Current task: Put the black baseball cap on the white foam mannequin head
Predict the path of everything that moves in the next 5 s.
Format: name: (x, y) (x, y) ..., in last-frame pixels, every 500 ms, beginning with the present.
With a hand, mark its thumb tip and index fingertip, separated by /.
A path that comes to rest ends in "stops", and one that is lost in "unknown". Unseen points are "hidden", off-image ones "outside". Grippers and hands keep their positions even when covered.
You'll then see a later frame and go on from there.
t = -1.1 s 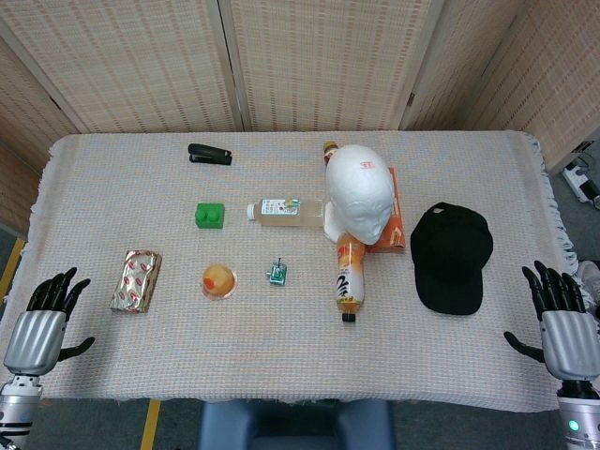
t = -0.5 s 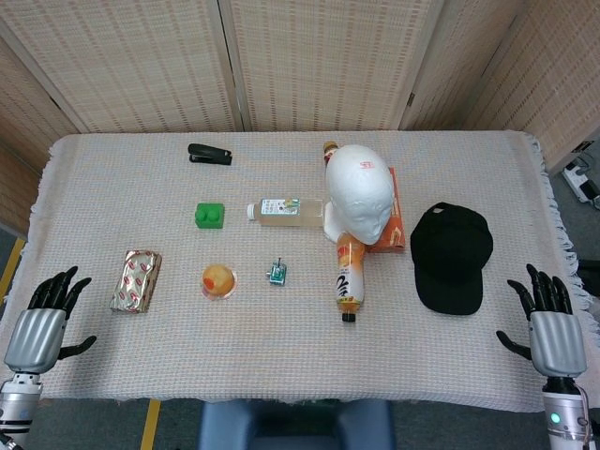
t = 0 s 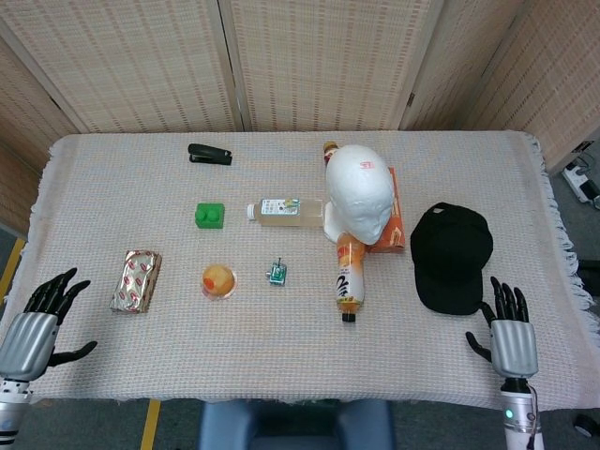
black baseball cap: (451, 258) (451, 258) (451, 258) (451, 257) (451, 254) (462, 236) (476, 208) (456, 168) (399, 133) (350, 164) (358, 188)
left robot hand: (96, 343)/(89, 282) (91, 343)/(81, 280) (88, 341)/(77, 280) (83, 338)/(72, 276) (82, 337)/(69, 275) (80, 337)/(66, 275) (80, 337)/(66, 276) (81, 335)/(67, 275) (76, 331)/(61, 271) stops
right robot hand: (468, 333)/(482, 303) (458, 325)/(471, 302) (451, 318)/(462, 296) (452, 311)/(464, 289) (455, 305)/(470, 283) (475, 279)/(492, 262) (499, 237)/(515, 228) (472, 195)/(498, 181) (411, 164)/(430, 147) (364, 193)/(378, 178) (378, 233)/(385, 215)

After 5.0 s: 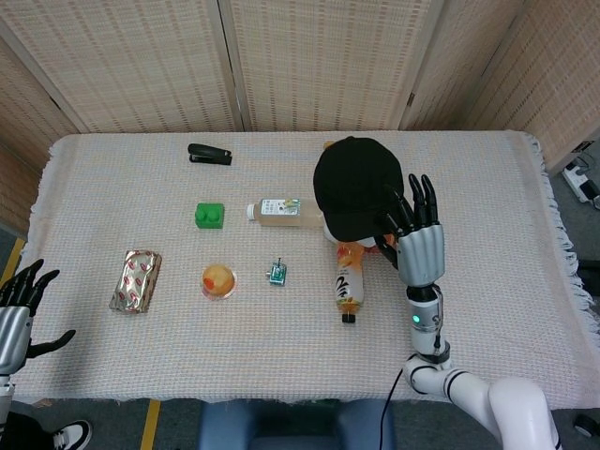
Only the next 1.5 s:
black baseball cap: (358, 188) (362, 197) stops
right robot hand: (378, 233)/(385, 215) (383, 244)/(391, 211) (421, 262)/(437, 209) (469, 288)/(491, 230)

